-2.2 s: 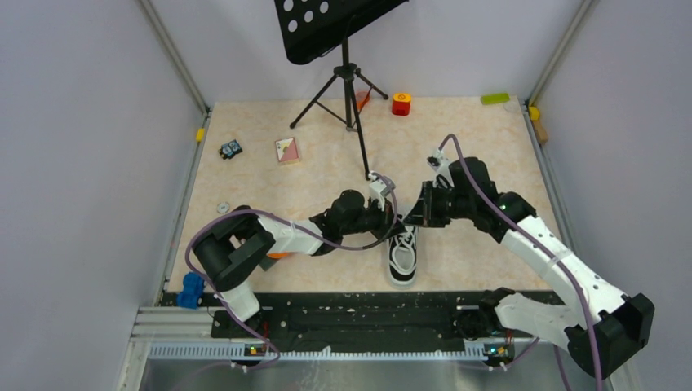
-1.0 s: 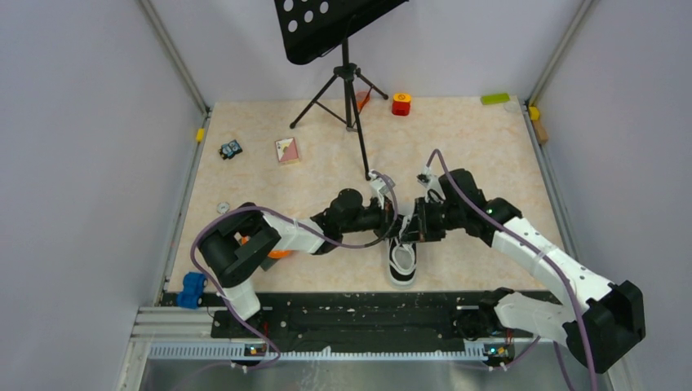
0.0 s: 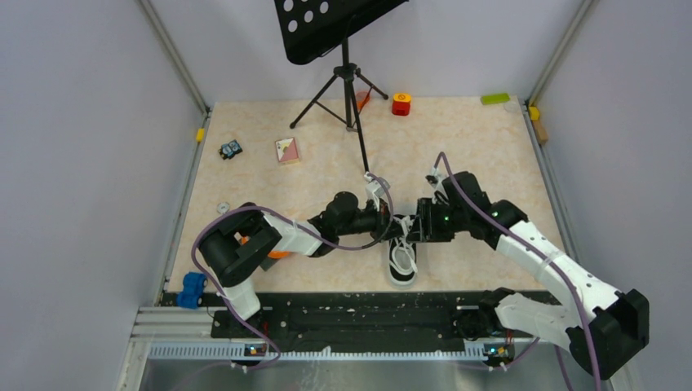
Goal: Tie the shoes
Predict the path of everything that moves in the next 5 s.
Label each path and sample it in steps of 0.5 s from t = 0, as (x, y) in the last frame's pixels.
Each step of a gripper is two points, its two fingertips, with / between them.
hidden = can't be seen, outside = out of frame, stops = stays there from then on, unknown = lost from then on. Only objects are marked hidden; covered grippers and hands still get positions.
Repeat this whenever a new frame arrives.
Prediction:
robot's right gripper: (407, 239)/(417, 239) (402, 214)/(411, 215) (404, 217)/(415, 218) (399, 235)/(407, 237) (401, 239)/(401, 239) (404, 250)/(404, 250) (403, 238)/(410, 238) (407, 224)/(415, 225) stops

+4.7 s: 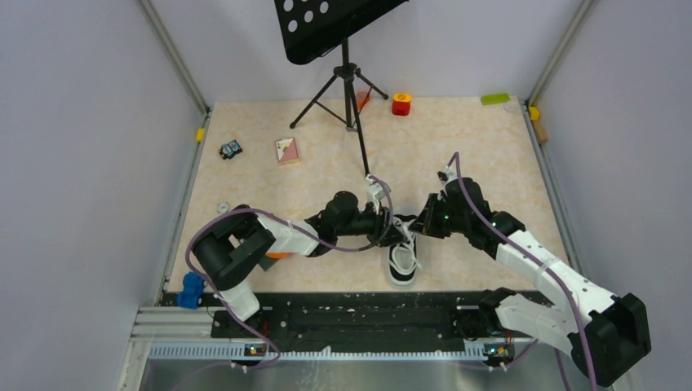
robot's left gripper: (402, 234)/(407, 238) (390, 233)/(401, 240) (368, 218)/(383, 220) (374, 218)/(389, 216) (385, 216)/(387, 215) (375, 221)/(375, 221) (366, 234)/(366, 234) (366, 235)/(372, 234) (383, 211)/(391, 211) (398, 220)/(405, 220) (401, 224)/(407, 224)

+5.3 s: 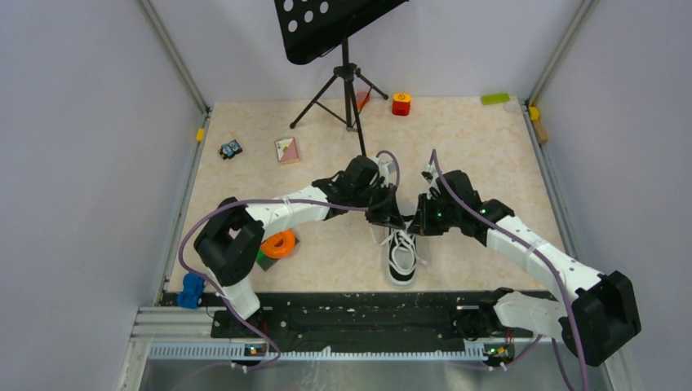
robot's left gripper: (403, 227)/(405, 227) (401, 230)/(401, 230) (401, 233)/(401, 233) (400, 237)/(400, 237) (401, 236)/(401, 236) (400, 235)/(405, 236) (387, 227)/(398, 228) (393, 228)/(405, 234) (400, 222)/(409, 226) (402, 227)/(411, 232) (408, 229)/(408, 229)

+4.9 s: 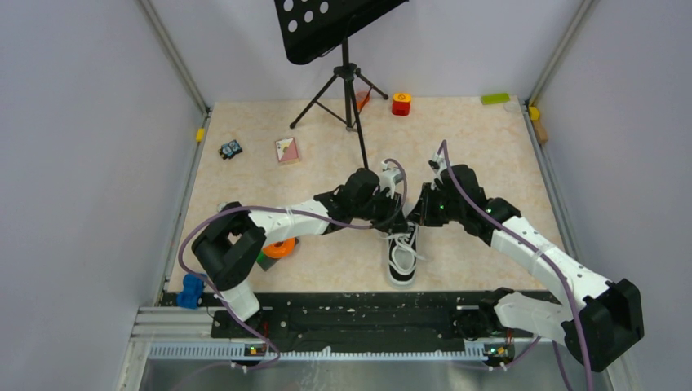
robot's right gripper: (408, 217)/(408, 217) (411, 216)/(422, 217) (415, 233)/(423, 234) (405, 236)/(414, 236) (403, 230)/(409, 230) (405, 227)/(405, 227) (407, 227)/(407, 227) (409, 230)/(409, 230) (411, 231)/(411, 231) (411, 234)/(418, 234) (406, 241)/(415, 239)

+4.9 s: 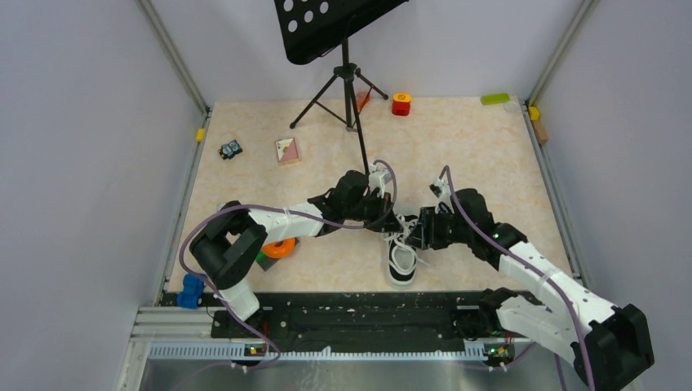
robot's right gripper: (406, 241)/(415, 239) (408, 245)/(409, 245) (411, 242)/(411, 242) (406, 230)/(406, 230) (404, 229)/(409, 229) (405, 228)/(407, 228) (406, 225)/(406, 225) (411, 226)/(411, 226) stops

